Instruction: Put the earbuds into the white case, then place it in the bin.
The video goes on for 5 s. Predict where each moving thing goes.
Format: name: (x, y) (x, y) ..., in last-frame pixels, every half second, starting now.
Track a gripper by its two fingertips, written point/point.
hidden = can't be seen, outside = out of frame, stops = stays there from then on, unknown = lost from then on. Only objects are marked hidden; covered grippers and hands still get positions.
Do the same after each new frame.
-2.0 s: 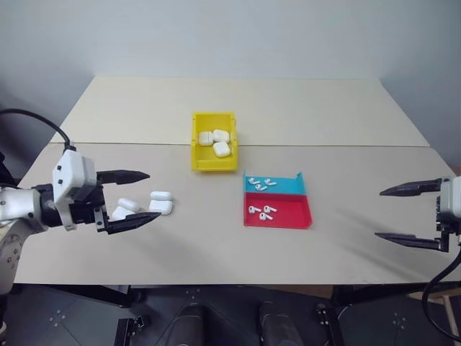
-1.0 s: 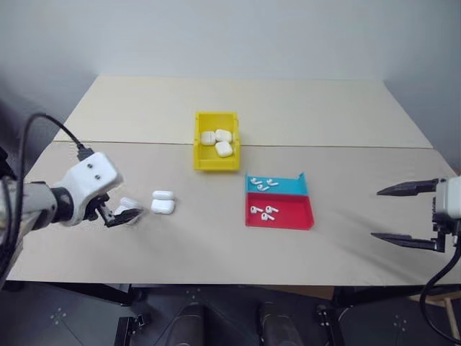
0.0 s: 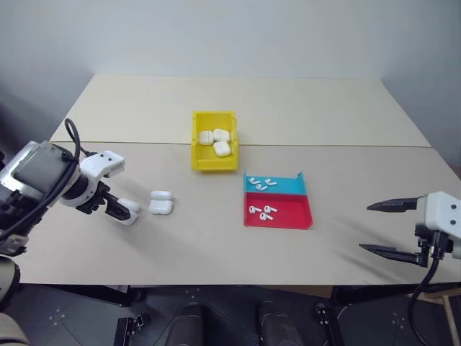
white earbud charging case: (125, 212) (125, 212) (125, 212) (124, 206) (120, 174) (201, 186) (215, 203) (213, 215) (211, 227) stops
left gripper: (115, 200)/(130, 218) (117, 203)/(132, 219) (119, 206)/(134, 220) (119, 202)/(134, 216) (115, 169)/(132, 187) (197, 178)/(214, 203) (212, 192)/(228, 220) (210, 203)/(225, 232) (208, 213)/(222, 244) stops
right gripper: (366, 208)/(358, 244) (366, 208)/(358, 244) (366, 208)/(357, 244) (366, 205)/(357, 241) (364, 188)/(354, 226) (327, 191)/(325, 228) (298, 195)/(297, 227) (283, 198)/(282, 224) (268, 200)/(267, 221) (265, 206)/(265, 225) (264, 208)/(264, 224)

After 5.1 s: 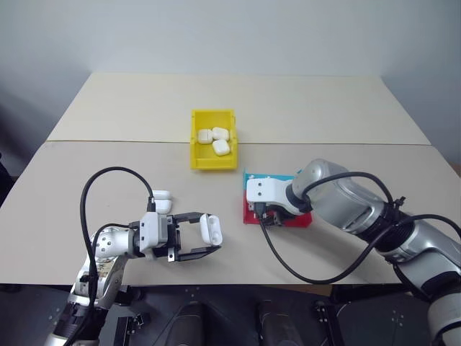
white earbud charging case: (211, 230) (211, 231) (211, 231) (211, 229) (213, 226) (230, 205) (266, 185) (271, 184) (269, 185) (269, 187) (266, 192)
white earbud: hidden hidden hidden hidden hidden (283, 174) (311, 126) (289, 149) (278, 165) (275, 171) (271, 182)
left gripper: (208, 216)/(222, 247) (208, 217)/(222, 247) (208, 217)/(222, 247) (208, 216)/(222, 246) (210, 213)/(223, 242) (227, 192)/(242, 224) (261, 169)/(279, 210) (266, 170)/(284, 211) (264, 170)/(282, 212) (264, 172)/(282, 214) (261, 177)/(278, 218)
right gripper: (264, 208)/(264, 223) (264, 210)/(264, 222) (263, 211)/(263, 219) (263, 213)/(263, 219) (263, 212)/(263, 218) (283, 170)/(281, 179) (309, 116)/(304, 133) (286, 138)/(282, 158) (276, 154)/(273, 174) (274, 156)/(270, 178) (277, 151)/(273, 185)

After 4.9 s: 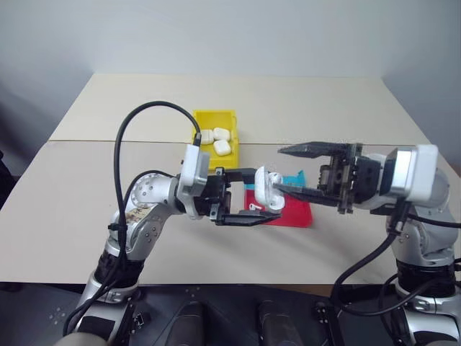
white earbud charging case: (269, 190) (254, 203) (238, 217) (232, 220) stops
white earbud: (274, 179) (258, 193) (241, 208) (235, 211) stops
left gripper: (264, 174)/(282, 216) (250, 188)/(265, 226) (235, 202)/(248, 236) (229, 206)/(242, 237) stops
right gripper: (277, 151)/(272, 185) (276, 151)/(274, 183) (274, 151)/(275, 180) (268, 161)/(272, 184) (263, 166)/(268, 186) (260, 170)/(265, 186) (261, 172)/(265, 184) (262, 174)/(264, 182) (262, 175)/(264, 181) (267, 175)/(269, 181) (266, 171)/(271, 175)

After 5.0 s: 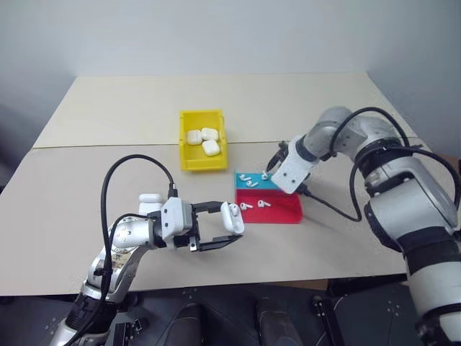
right gripper: (266, 171)/(271, 175) (256, 173)/(271, 177) (258, 174)/(273, 176) stops

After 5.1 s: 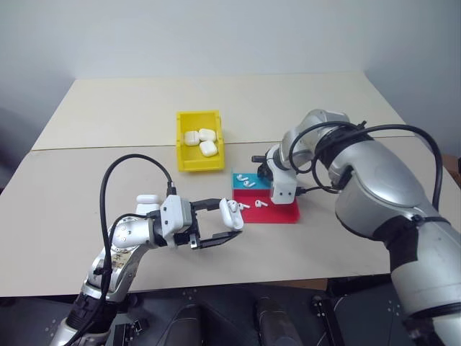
white earbud charging case: (231, 215) (231, 215) (230, 216) (228, 217) (221, 226) stops
white earbud: (233, 205) (233, 205) (231, 207) (229, 208) (222, 217) (219, 219) stops
left gripper: (228, 203)/(242, 231) (228, 203)/(242, 231) (226, 204)/(240, 232) (224, 205)/(238, 233) (217, 213)/(231, 242) (214, 216)/(228, 244) stops
right gripper: (259, 176)/(265, 178) (257, 176)/(263, 178) (259, 173)/(265, 177) (261, 169)/(267, 176) (256, 168)/(265, 180) (246, 171)/(254, 185) (244, 174)/(252, 188) (244, 177)/(251, 188) stops

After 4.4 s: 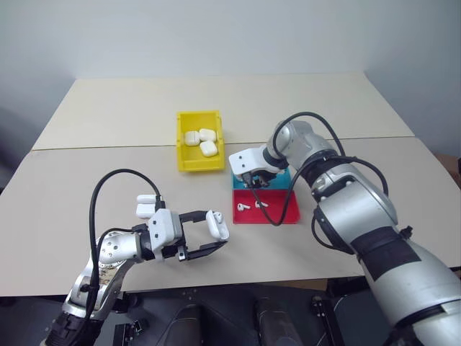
white earbud charging case: (218, 226) (218, 226) (218, 226) (221, 219) (228, 207) (237, 193) (250, 183) (259, 175) stops
white earbud: (218, 217) (218, 217) (218, 217) (222, 210) (229, 198) (240, 184) (253, 174) (263, 166) stops
white earbud: (249, 184) (249, 184) (248, 185) (254, 167) (265, 137) (280, 117) (282, 134) (274, 155) (271, 166) (269, 170) (268, 174)
left gripper: (214, 214)/(228, 241) (214, 214)/(228, 241) (214, 215)/(228, 241) (217, 208)/(233, 235) (223, 196)/(240, 224) (233, 182)/(250, 213) (245, 172)/(262, 206) (255, 164)/(272, 200) stops
right gripper: (244, 178)/(249, 189) (244, 180)/(248, 189) (244, 181)/(247, 188) (252, 163)/(253, 171) (264, 132)/(262, 141) (282, 112)/(277, 122) (285, 128)/(277, 140) (278, 149)/(272, 162) (275, 160)/(267, 171) (273, 164)/(264, 175) (272, 167)/(264, 181)

